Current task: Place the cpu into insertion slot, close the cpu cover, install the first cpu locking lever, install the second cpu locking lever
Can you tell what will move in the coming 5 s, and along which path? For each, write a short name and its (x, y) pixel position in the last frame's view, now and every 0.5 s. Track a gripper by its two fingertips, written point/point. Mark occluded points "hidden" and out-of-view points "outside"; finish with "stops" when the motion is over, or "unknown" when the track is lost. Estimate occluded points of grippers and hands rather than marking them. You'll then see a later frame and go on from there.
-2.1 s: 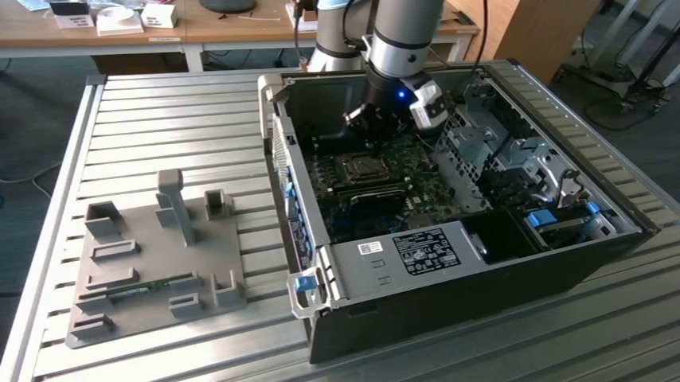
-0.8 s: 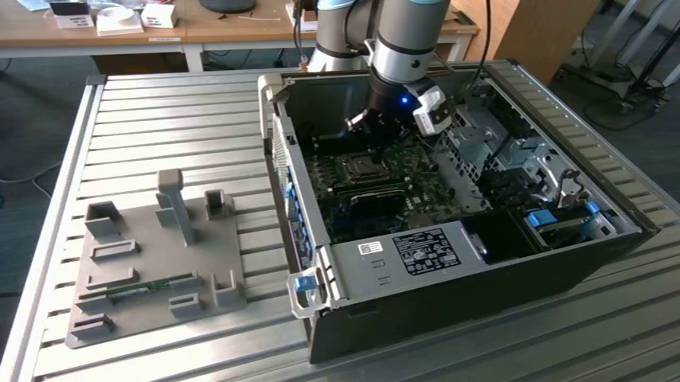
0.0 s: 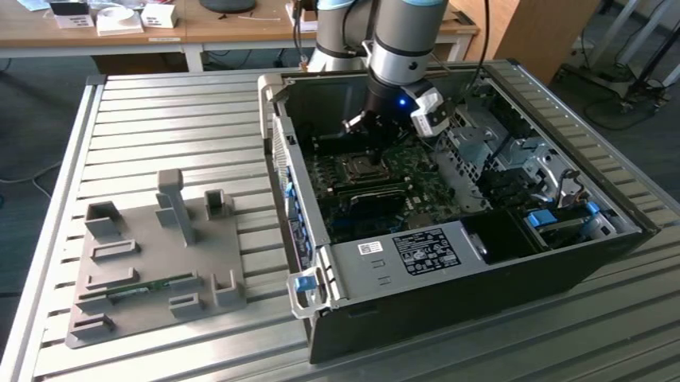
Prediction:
gripper: (374, 163)/(373, 163) (371, 164)/(371, 164) (369, 165)/(368, 165) (365, 167)/(365, 167) (364, 168)/(363, 168) (364, 168)/(363, 168) (363, 168)/(363, 168) (361, 169)/(361, 169) stops

